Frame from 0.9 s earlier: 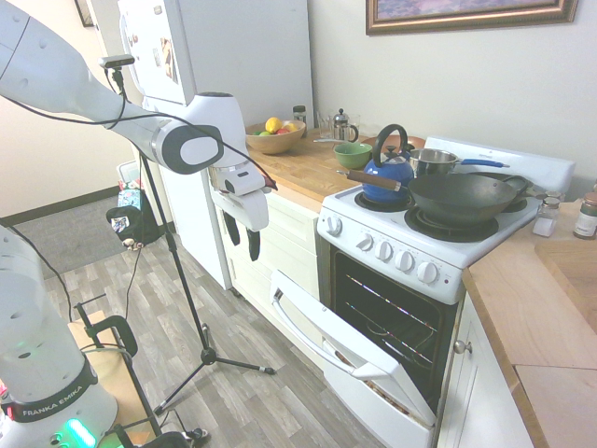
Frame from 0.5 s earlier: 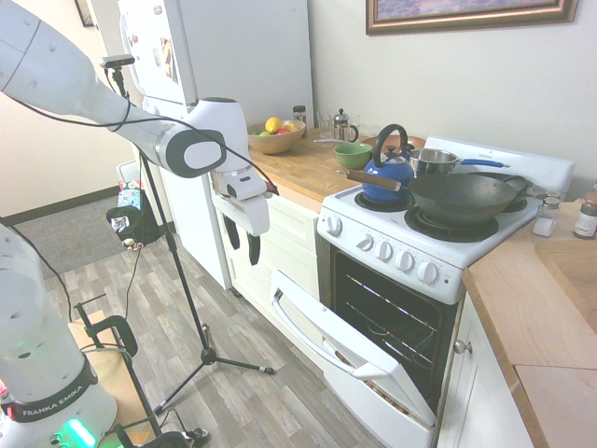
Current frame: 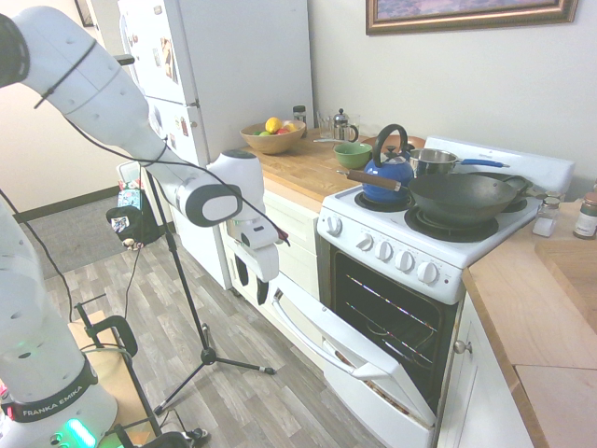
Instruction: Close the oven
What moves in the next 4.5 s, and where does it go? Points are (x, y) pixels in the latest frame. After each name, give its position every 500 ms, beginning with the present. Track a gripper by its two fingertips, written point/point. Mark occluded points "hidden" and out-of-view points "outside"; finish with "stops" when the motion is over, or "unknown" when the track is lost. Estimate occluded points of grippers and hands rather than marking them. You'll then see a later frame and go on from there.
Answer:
white oven door: (352, 351) (352, 351) (352, 351) (352, 351) (352, 351) (352, 351) (356, 348) (362, 344) (371, 339) (378, 334)
gripper: (262, 300)/(247, 283) (273, 322)/(257, 305) (294, 326)/(277, 311) (307, 327)/(289, 311) (315, 336)/(297, 320) (317, 336)/(299, 320) (320, 329)/(301, 314) (328, 316)/(309, 303) (346, 291)/(325, 280) (346, 258)/(326, 250)

